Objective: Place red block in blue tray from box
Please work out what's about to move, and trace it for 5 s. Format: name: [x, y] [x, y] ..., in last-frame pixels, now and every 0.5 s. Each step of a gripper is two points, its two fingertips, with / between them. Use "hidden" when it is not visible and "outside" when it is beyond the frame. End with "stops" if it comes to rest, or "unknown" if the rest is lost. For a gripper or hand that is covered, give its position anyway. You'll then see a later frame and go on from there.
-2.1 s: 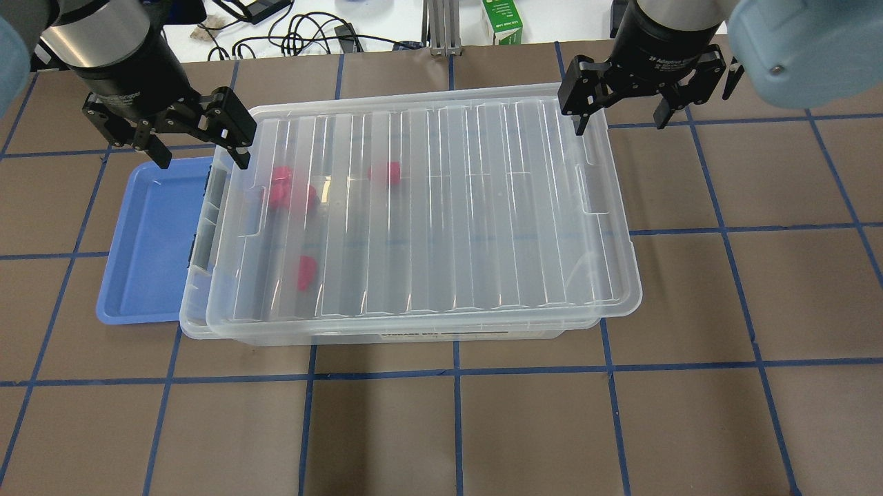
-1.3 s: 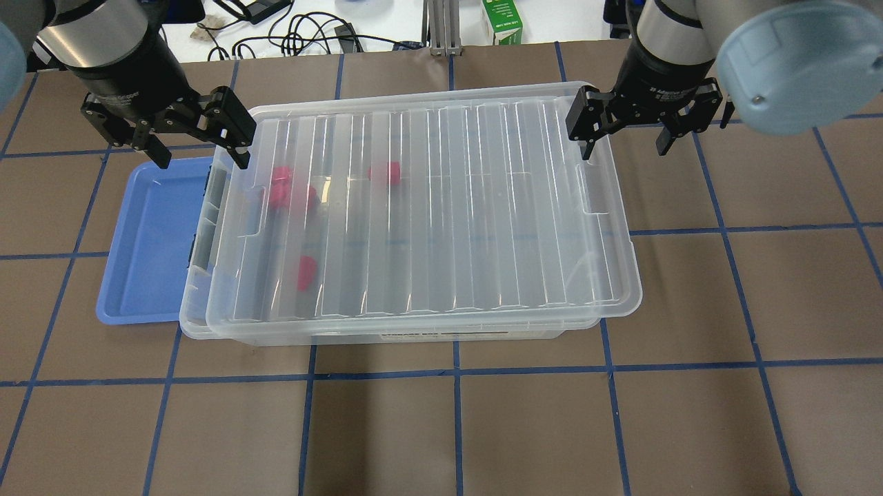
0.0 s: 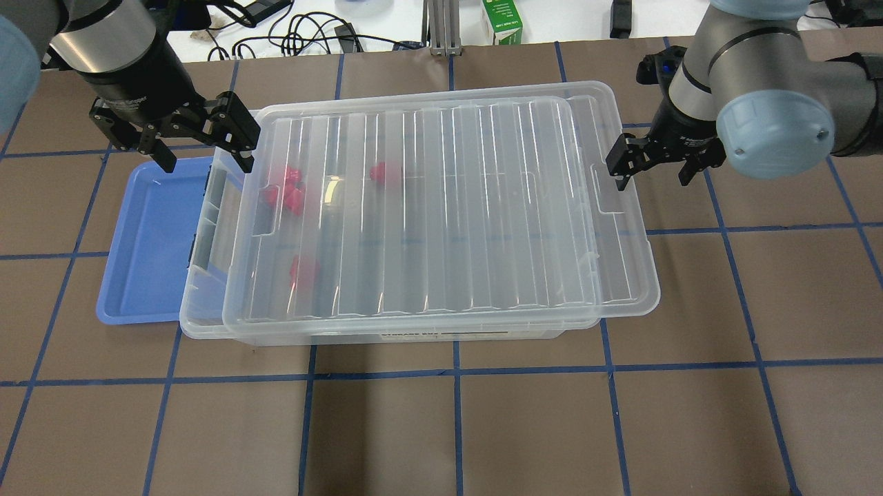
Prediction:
clear plastic box lid: [439, 207] [491, 203] [525, 200] [548, 198] [556, 197] stops
robot's left gripper: [177, 167]/[248, 167] [177, 167]/[249, 167] [180, 167]/[251, 167] [183, 169]/[253, 168] [209, 181]/[272, 181] [245, 222]/[300, 222] [270, 248]/[323, 247] [275, 252]/[326, 251] [274, 252]/[323, 251] [275, 260]/[323, 259] [281, 267]/[326, 266]
robot's right gripper: [622, 184]/[679, 181] [669, 180]/[728, 175] [716, 178]/[776, 174] [733, 178]/[794, 175] [739, 164]/[803, 160] [745, 118]/[818, 114] [654, 114]/[729, 110] [605, 114]/[680, 110] stops

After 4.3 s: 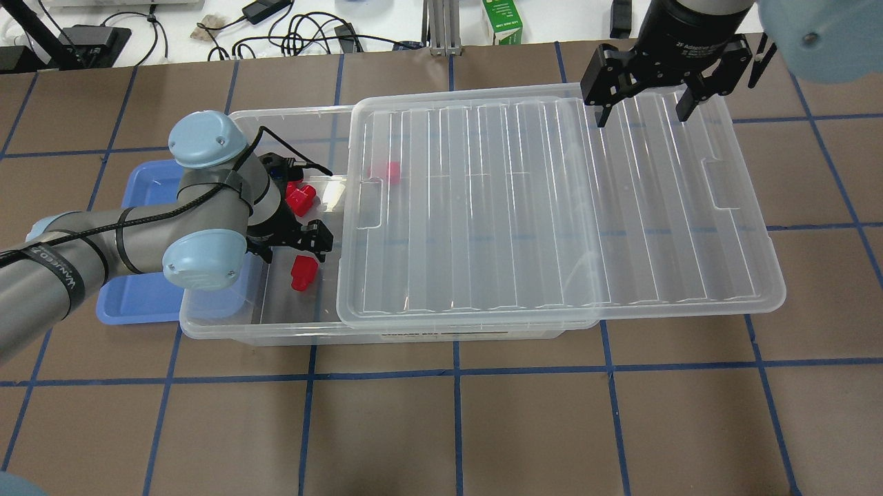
clear plastic box lid: [556, 197] [556, 197] [556, 197] [556, 197] [556, 197] [556, 197] [556, 197] [542, 198] [516, 200] [489, 202] [437, 206]
red block: [304, 273] [304, 273] [304, 273] [282, 252] [239, 208] [197, 181] [165, 206] [158, 221] [172, 229] [185, 237] [185, 237]
robot's left gripper: [274, 258]/[322, 257] [279, 264]/[325, 262] [290, 271]/[325, 270] [298, 261]/[315, 260] [270, 207]/[290, 205] [171, 176]/[192, 175] [138, 199]/[156, 198] [165, 227]/[181, 227] [158, 225]/[185, 225] [120, 189]/[167, 187] [142, 149]/[202, 144]
robot's right gripper: [602, 120]/[676, 116] [602, 119]/[676, 115] [602, 120]/[676, 116] [602, 120]/[676, 116] [603, 120]/[677, 116] [691, 109]/[764, 101] [800, 149]/[867, 141] [775, 196]/[834, 190] [744, 195]/[802, 189] [689, 191]/[746, 187] [642, 192]/[699, 186]

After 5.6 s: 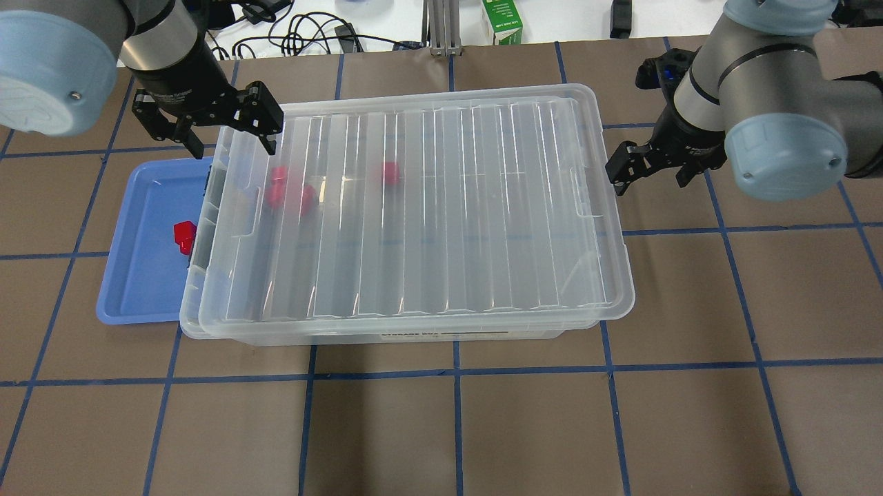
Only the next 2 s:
robot's right gripper: [620, 188]/[678, 181] [641, 125]/[706, 118] [615, 115]/[689, 111] [599, 123]/[673, 119] [599, 125]/[673, 120]

